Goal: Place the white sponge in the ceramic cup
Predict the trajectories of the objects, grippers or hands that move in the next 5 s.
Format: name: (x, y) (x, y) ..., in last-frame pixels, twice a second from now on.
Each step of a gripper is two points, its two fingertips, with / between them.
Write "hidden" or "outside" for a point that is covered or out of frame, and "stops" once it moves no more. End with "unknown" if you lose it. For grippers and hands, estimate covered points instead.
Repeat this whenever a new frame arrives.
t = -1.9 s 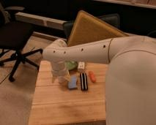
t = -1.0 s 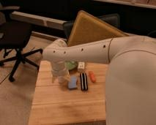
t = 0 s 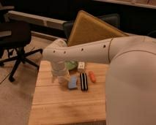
robot's right gripper: (54, 82)/(69, 80) (54, 77)/(69, 76) (59, 66)/(73, 65) (64, 73)/(78, 71) (65, 77)/(79, 75) (65, 82)/(78, 80) (65, 83)/(78, 81) (66, 85)/(79, 83) (66, 84)/(79, 82) (63, 85)/(74, 82) (63, 86)/(74, 83)

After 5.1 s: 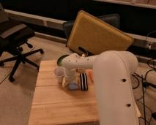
light blue sponge: (74, 83) (74, 85) (73, 85) (76, 84) (78, 80) (76, 74) (63, 67) (58, 68) (58, 69) (62, 70) (63, 70)
white cup: (60, 74) (60, 74) (60, 74) (60, 74) (60, 74) (60, 74) (60, 74) (60, 74) (61, 75) (63, 76) (63, 76)
robot's right gripper: (63, 87)/(75, 84) (68, 88)/(74, 86) (71, 86)/(72, 86) (72, 83)/(73, 83) (73, 80)/(74, 80) (72, 73)/(73, 73) (59, 67)/(60, 67) (50, 70)/(51, 70) (51, 71)/(52, 71) (57, 73)/(58, 73) (56, 75)/(62, 72)

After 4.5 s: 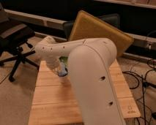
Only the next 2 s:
robot's right gripper: (57, 73)/(58, 73) (56, 75)/(62, 72) stops

